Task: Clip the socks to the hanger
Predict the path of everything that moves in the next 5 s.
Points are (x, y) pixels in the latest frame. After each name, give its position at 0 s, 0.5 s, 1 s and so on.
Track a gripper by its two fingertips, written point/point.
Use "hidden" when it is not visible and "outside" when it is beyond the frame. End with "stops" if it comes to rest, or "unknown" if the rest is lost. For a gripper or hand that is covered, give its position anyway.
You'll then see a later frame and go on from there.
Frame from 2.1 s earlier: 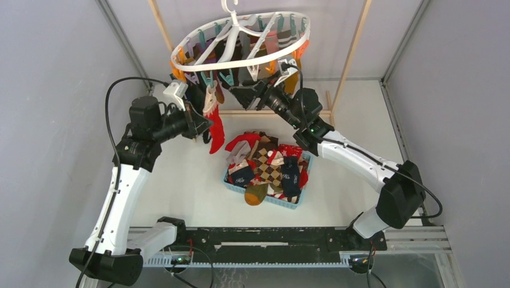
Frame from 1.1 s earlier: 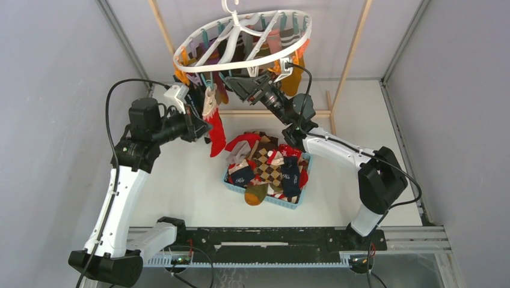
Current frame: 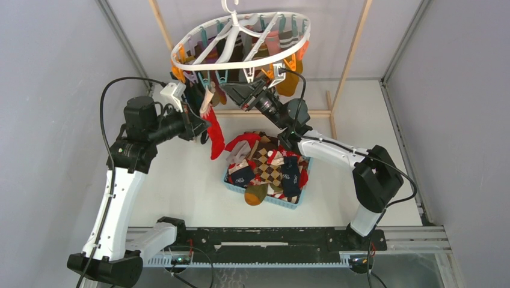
red Santa sock: (213, 125) (219, 97) (206, 112) (209, 96) (208, 96) (207, 96) (208, 99) (209, 102) (209, 102) (203, 109) (205, 108)
grey sock with red-striped cuff: (240, 152) (240, 152) (240, 152) (240, 152) (240, 152) (240, 152) (240, 152) (240, 152) (240, 152) (241, 152) (257, 155)
robot's left gripper: (210, 123)/(210, 123) (188, 118)/(204, 120) (188, 101)/(205, 104) (198, 77)/(212, 76) (201, 71)/(211, 71) (209, 70)/(210, 69) (208, 69)/(208, 69) stops
robot's right gripper: (221, 84)/(222, 83) (219, 83)/(221, 82) (206, 81)/(209, 80) (206, 84)/(209, 82) (205, 85)/(208, 83) (206, 85)/(209, 83) (219, 116)/(240, 101) (238, 143)/(257, 133) (234, 153)/(249, 148) (240, 141)/(240, 141) (252, 131)/(252, 131)

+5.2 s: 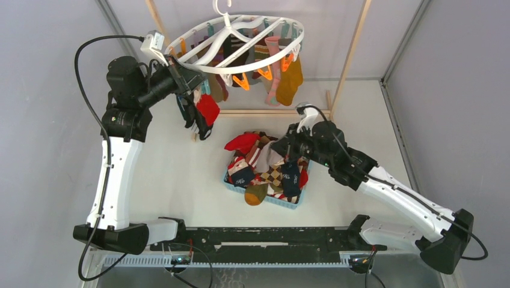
grey sock with red-striped cuff: (265, 157) (270, 164) (275, 171) (276, 174) (276, 173) (274, 171) (271, 168) (264, 159) (242, 155) (240, 149) (238, 143)
robot's right gripper: (271, 145)/(271, 145) (282, 156)/(285, 156) (278, 154)/(292, 148) (261, 160)/(271, 155) (260, 156)/(269, 153) (257, 156)/(263, 154) (260, 151)/(260, 151) (236, 127)/(236, 127) (226, 123)/(226, 123) (222, 112)/(222, 112) (219, 104)/(219, 104)

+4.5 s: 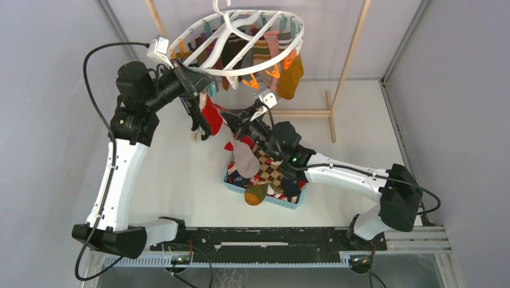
grey sock with red-striped cuff: (241, 148) (238, 142) (238, 142) (235, 139) (229, 134) (226, 128) (224, 125) (223, 123) (222, 123) (213, 125) (201, 123)
robot's left gripper: (214, 77)/(214, 77) (213, 77)/(213, 77) (212, 77)/(212, 77) (212, 77)/(212, 77) (212, 77)/(212, 77) (212, 77)/(212, 77) (209, 77)/(212, 76) (200, 83)/(217, 80) (186, 99)/(204, 100) (203, 111)/(215, 114) (198, 102)/(198, 102)
robot's right gripper: (222, 111)/(222, 111) (219, 104)/(219, 104) (219, 105)/(219, 105) (220, 103)/(220, 103) (220, 102)/(220, 102) (216, 98)/(216, 98) (217, 95)/(217, 95) (216, 93)/(216, 93) (213, 93)/(213, 93) (199, 99)/(202, 96) (220, 114)/(236, 98)

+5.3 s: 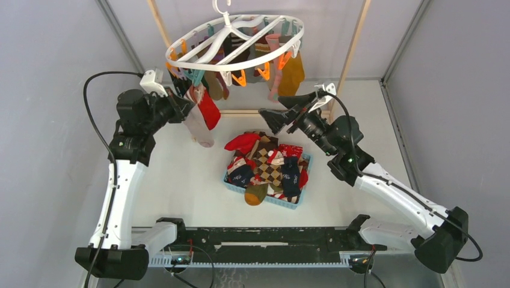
grey sock with red-striped cuff: (195, 121) (190, 118) (191, 120) (192, 121) (192, 122) (192, 122) (193, 122) (200, 119) (210, 116) (213, 112) (215, 112)
robot's left gripper: (193, 103)/(193, 103) (186, 99)/(186, 99) (186, 100)/(186, 100) (188, 101)/(188, 101) (189, 102)/(189, 102) (189, 102)/(189, 102) (189, 102)/(189, 102) (185, 102)/(191, 101) (183, 95)/(198, 94) (194, 85)/(209, 86) (203, 74)/(215, 75)
robot's right gripper: (260, 110)/(277, 98) (240, 119)/(251, 112) (218, 103)/(225, 96) (217, 94)/(224, 87) (215, 88)/(223, 81) (220, 82)/(226, 78) (216, 83)/(221, 79) (217, 82)/(218, 82) (214, 83)/(214, 83) stops

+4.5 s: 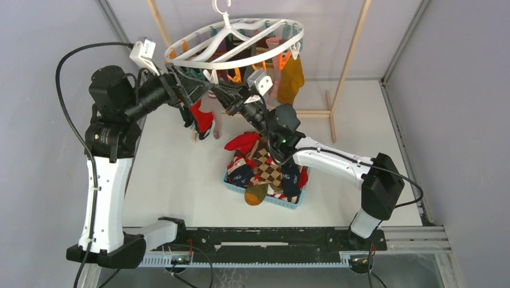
navy Santa sock: (241, 173) (241, 173) (241, 173) (241, 173) (241, 173) (241, 171) (242, 168) (250, 165) (265, 162) (268, 172) (267, 181)
robot's left gripper: (196, 82)/(210, 84) (204, 75)/(215, 75) (207, 75)/(214, 74) (209, 73)/(209, 73) (210, 75)/(210, 75) (211, 83)/(211, 83) stops
robot's right gripper: (210, 82)/(210, 82) (210, 84)/(210, 84) (204, 84)/(204, 84) (198, 97)/(211, 85) (234, 124)/(249, 109) (243, 172)/(249, 157) (240, 170)/(240, 170) (249, 146)/(249, 146) (265, 150)/(265, 150) (270, 184)/(278, 172) (268, 167)/(282, 156)

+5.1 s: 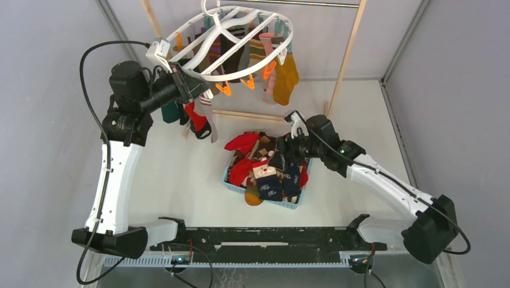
navy Santa sock: (267, 181) (267, 181) (267, 182) (267, 182) (266, 183) (265, 185) (265, 186) (262, 186) (241, 164) (227, 147) (218, 132)
robot's right gripper: (268, 164)/(281, 155) (266, 164)/(273, 161) (268, 159)/(275, 156) (266, 162)/(273, 159) (264, 167)/(270, 165) (265, 169)/(270, 166) (262, 174)/(268, 172) (261, 174)/(261, 174) (239, 148)/(239, 148) (222, 120)/(222, 120) (222, 109)/(222, 109)

